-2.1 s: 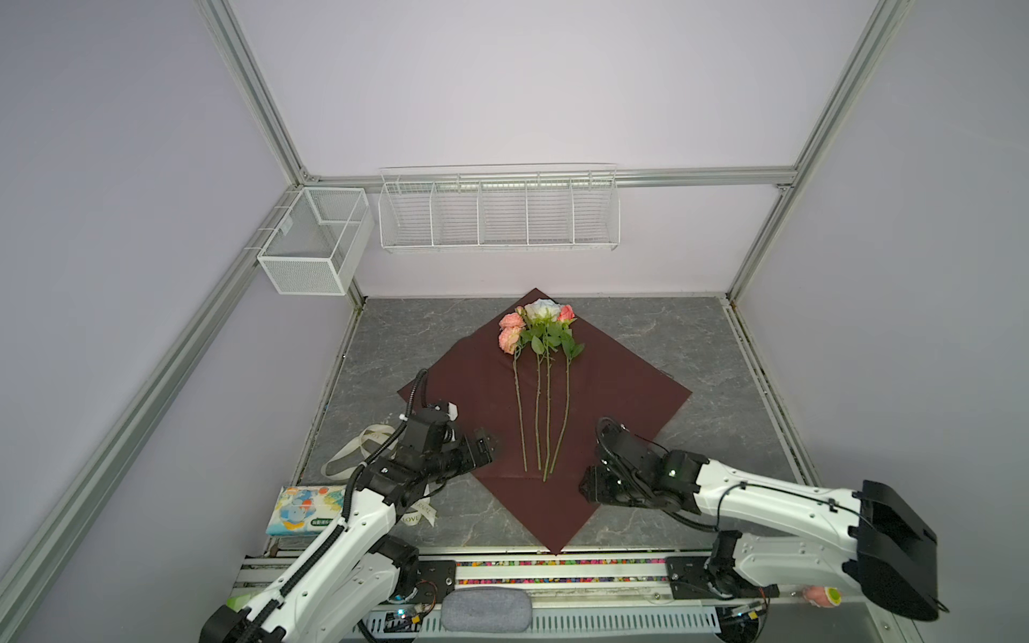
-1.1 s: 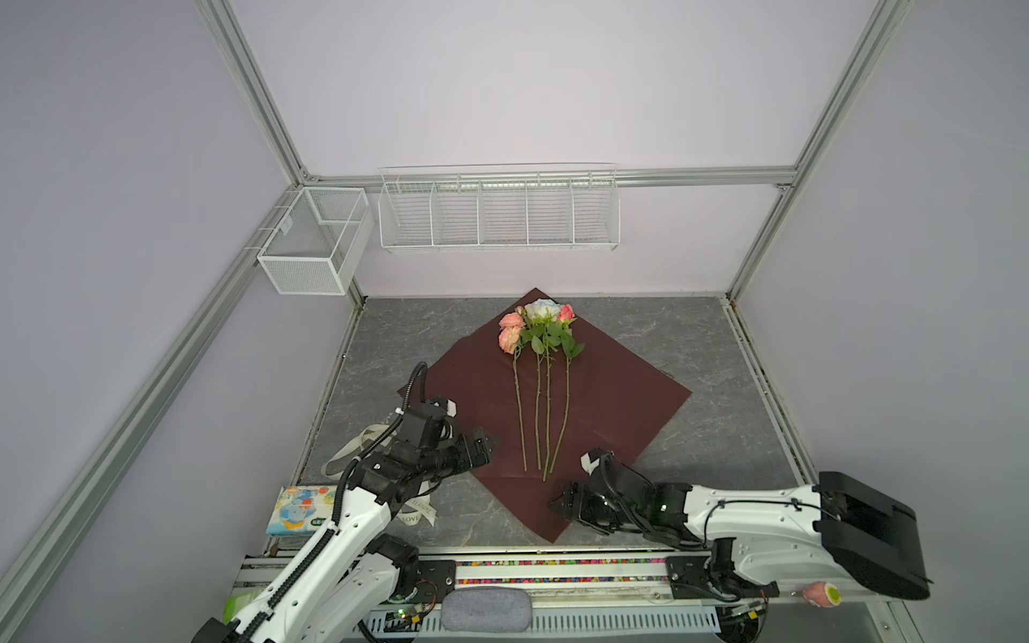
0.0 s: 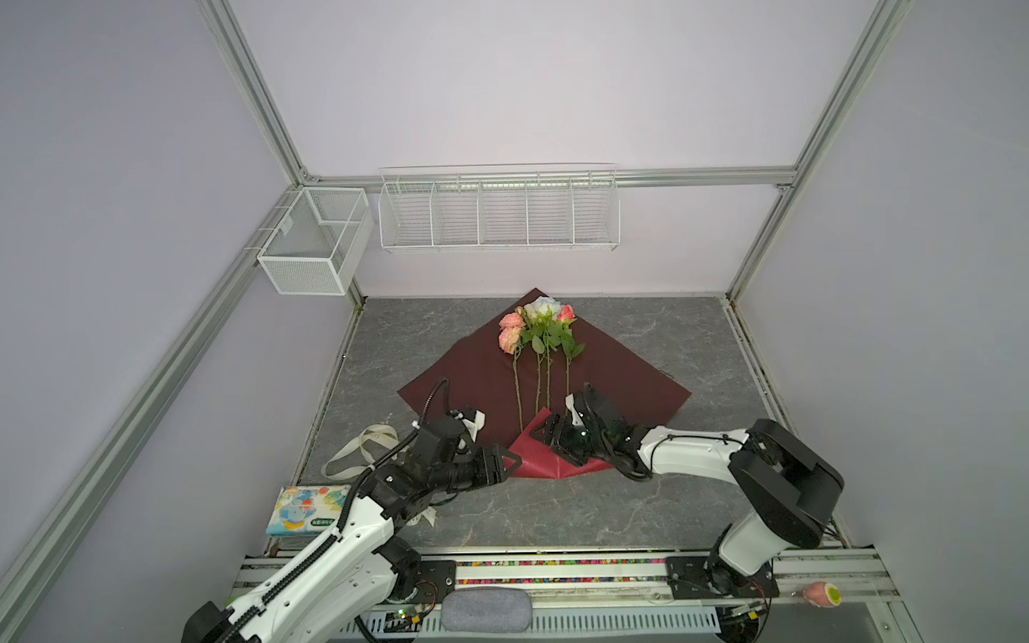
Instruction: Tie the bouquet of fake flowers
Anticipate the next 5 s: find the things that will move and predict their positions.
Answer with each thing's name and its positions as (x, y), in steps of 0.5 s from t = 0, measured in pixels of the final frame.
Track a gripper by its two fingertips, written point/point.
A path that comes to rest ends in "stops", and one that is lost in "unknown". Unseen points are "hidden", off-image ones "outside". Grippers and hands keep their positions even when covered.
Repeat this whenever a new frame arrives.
left gripper: (518, 455)/(516, 474) (527, 450)/(521, 471) (523, 455)/(519, 472) (517, 459)/(514, 472) (514, 458)/(511, 471) (513, 458)/(510, 471) (512, 458)/(508, 471) (514, 457)/(511, 471) (518, 456)/(514, 471) (510, 450)/(508, 466) (484, 437)/(488, 454)
right gripper: (539, 426)/(535, 436) (543, 423)/(539, 436) (568, 446)/(568, 463) (580, 461)/(585, 476) (579, 464)/(586, 478) (569, 461)/(574, 476) (558, 459)/(563, 473) (562, 451)/(566, 465) (568, 441)/(572, 456) (563, 440)/(566, 453) (540, 450)/(543, 461)

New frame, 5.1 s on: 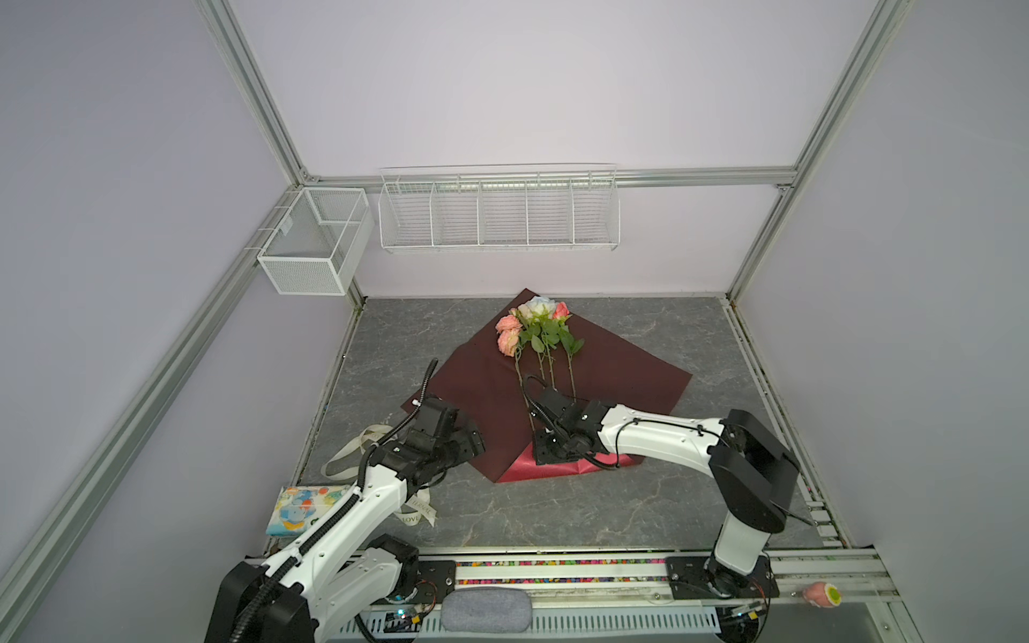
dark red wrapping paper: (545, 395) (545, 395) (545, 395) (546, 395) (548, 395) (553, 394) (560, 393) (566, 391) stops
left gripper: (479, 434)/(484, 452) (453, 420)/(460, 436) (449, 406)/(457, 420) (459, 405)/(466, 416) (472, 408)/(478, 415) (488, 408)/(493, 415) (504, 408)/(508, 416) (521, 408)/(523, 416) (526, 408)/(528, 416) (529, 407)/(531, 415) (531, 415)/(532, 423)
right gripper: (535, 452)/(539, 463) (531, 452)/(535, 463) (532, 456)/(537, 467) (533, 457)/(538, 468) (534, 457)/(538, 468) (536, 454)/(540, 465) (539, 450)/(541, 462) (541, 446)/(543, 459) (541, 442)/(543, 455) (541, 437)/(542, 450) (541, 431)/(543, 444)

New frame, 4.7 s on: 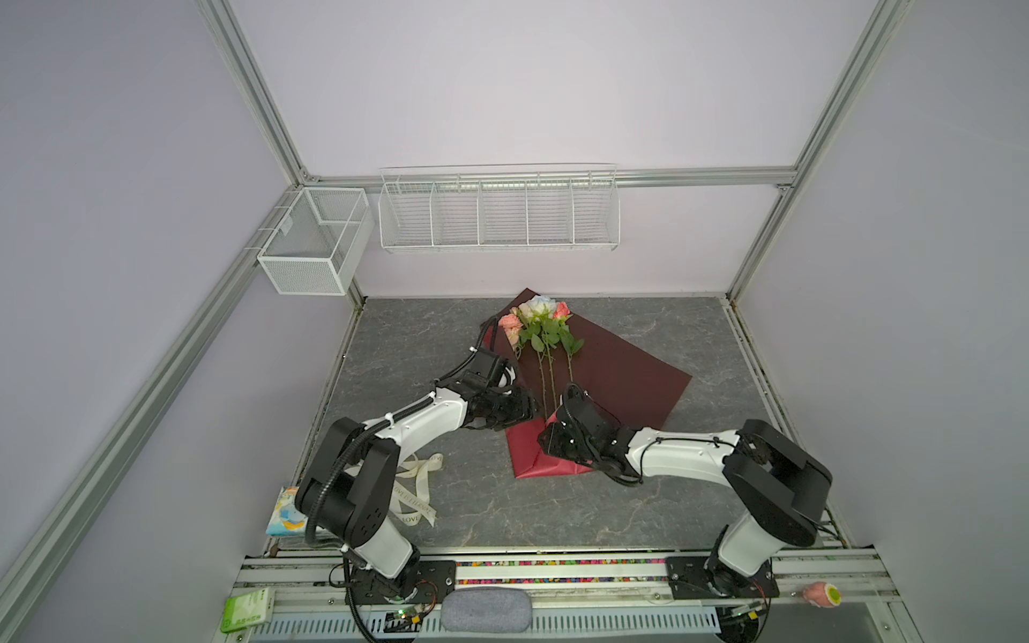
left gripper: (531, 407)/(532, 415) (531, 420)/(531, 429) (532, 434)/(530, 443) (527, 436)/(524, 446) (501, 388)/(501, 399) (489, 352)/(491, 362) (496, 336)/(496, 346) (515, 359)/(514, 370) (534, 383)/(531, 394) (555, 419)/(550, 430) (576, 435)/(571, 445)
right gripper: (540, 436)/(542, 448) (542, 428)/(544, 442) (544, 420)/(546, 435) (544, 415)/(547, 431) (539, 427)/(541, 441) (535, 434)/(537, 447) (538, 430)/(539, 443) (544, 414)/(545, 426) (551, 397)/(550, 409) (556, 387)/(554, 399) (644, 405)/(653, 422)

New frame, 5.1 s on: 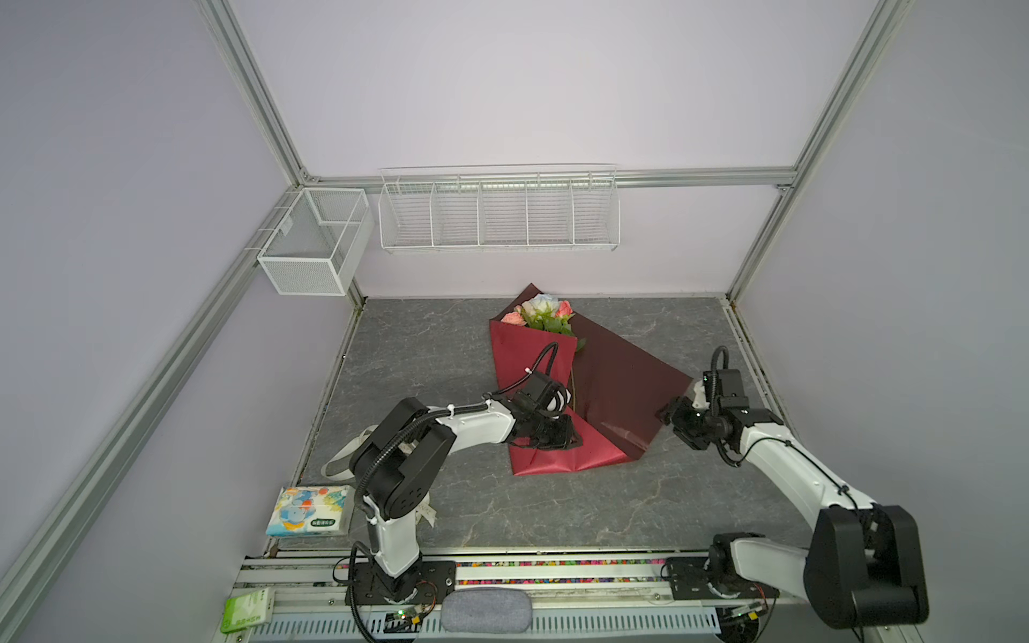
dark red wrapping paper: (571, 387) (571, 387) (571, 387) (570, 386) (567, 380) (561, 380) (551, 383) (545, 381) stops
left gripper: (580, 437)/(576, 447) (580, 444)/(576, 452) (580, 445)/(575, 453) (578, 444)/(574, 453) (576, 439)/(572, 448) (568, 426)/(562, 438) (555, 407)/(548, 424) (543, 419)/(538, 432) stops
right gripper: (662, 408)/(674, 428) (654, 420)/(668, 438) (649, 412)/(660, 426) (642, 398)/(649, 409) (628, 388)/(632, 398) (613, 382)/(616, 391) (597, 378)/(600, 387) (579, 375)/(583, 385) (554, 375)/(556, 386) (536, 376)/(538, 388) (526, 377)/(528, 390)

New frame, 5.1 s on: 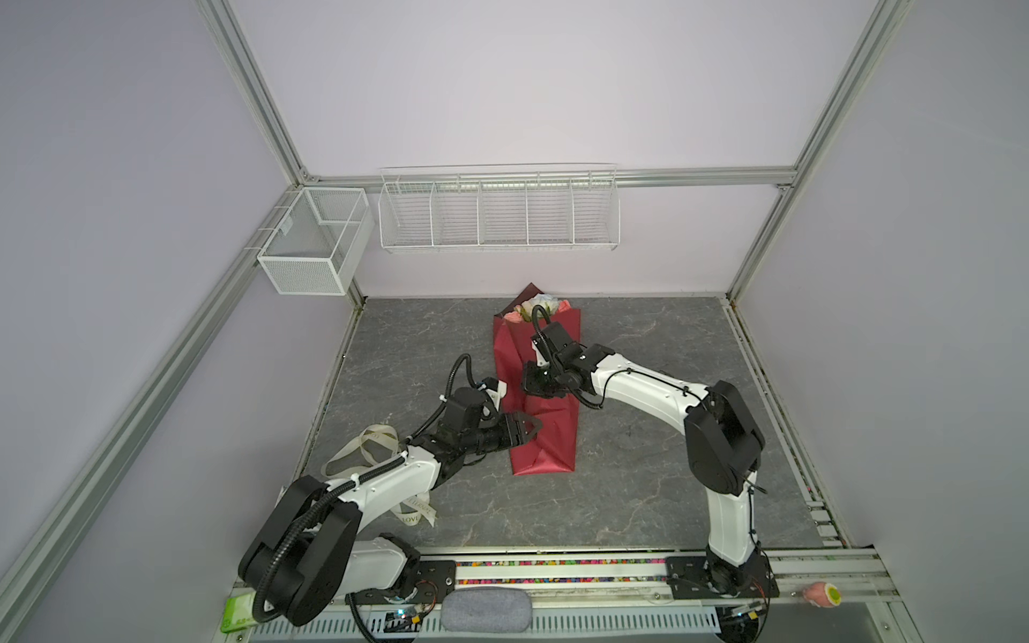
dark red wrapping paper: (539, 383) (537, 383) (534, 383) (530, 383) (531, 384) (533, 383) (535, 383) (539, 383) (547, 373) (546, 361) (550, 344)
bunch of fake roses: (542, 362) (542, 362) (541, 362) (540, 364) (540, 365) (540, 365) (541, 364) (542, 363) (547, 355) (548, 345) (551, 328)
left gripper: (540, 420)/(535, 437) (532, 426)/(526, 441) (524, 435)/(518, 448) (517, 442)/(513, 455) (516, 442)/(511, 454) (510, 432)/(506, 445) (506, 420)/(503, 432) (506, 410)/(503, 421) (513, 403)/(510, 413) (516, 391)/(513, 401) (522, 373)/(518, 383)
right gripper: (524, 378)/(526, 391) (532, 373)/(535, 387) (542, 390)/(543, 403) (549, 420)/(546, 431) (539, 445)/(536, 456) (539, 451)/(535, 462) (542, 442)/(539, 453) (547, 426)/(545, 437) (572, 412)/(572, 421) (568, 398)/(568, 408) (570, 377)/(570, 387)

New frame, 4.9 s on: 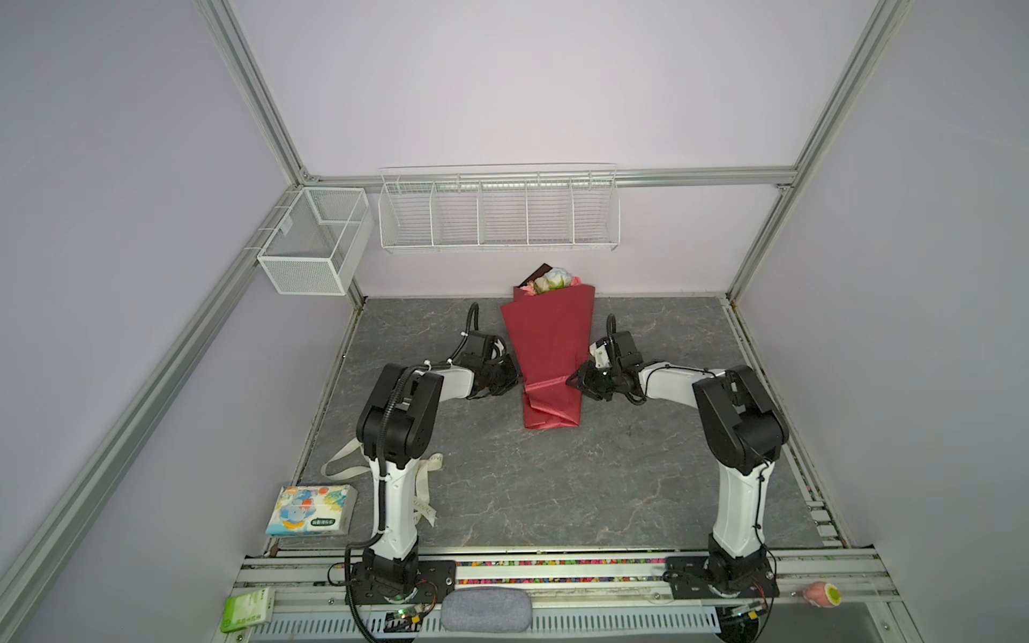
cream ribbon: (388, 473) (388, 473) (388, 473) (388, 473) (388, 473) (388, 473) (388, 473) (388, 473) (388, 473) (395, 471) (430, 466)
left gripper: (523, 373)/(519, 383) (518, 373)/(514, 384) (511, 380)/(508, 391) (472, 412)/(465, 423) (453, 441)/(443, 454) (440, 469)/(428, 483) (427, 496)/(413, 512) (421, 508)/(410, 519) (421, 508)/(412, 518) (427, 496)/(418, 506) (476, 452)/(469, 461)
right gripper: (569, 378)/(569, 387) (572, 375)/(572, 384) (584, 371)/(586, 383) (575, 388)/(582, 404) (579, 396)/(588, 415) (587, 400)/(597, 421) (595, 404)/(606, 428) (603, 405)/(613, 431) (603, 407)/(613, 432) (601, 408)/(611, 432) (562, 432)/(579, 455)

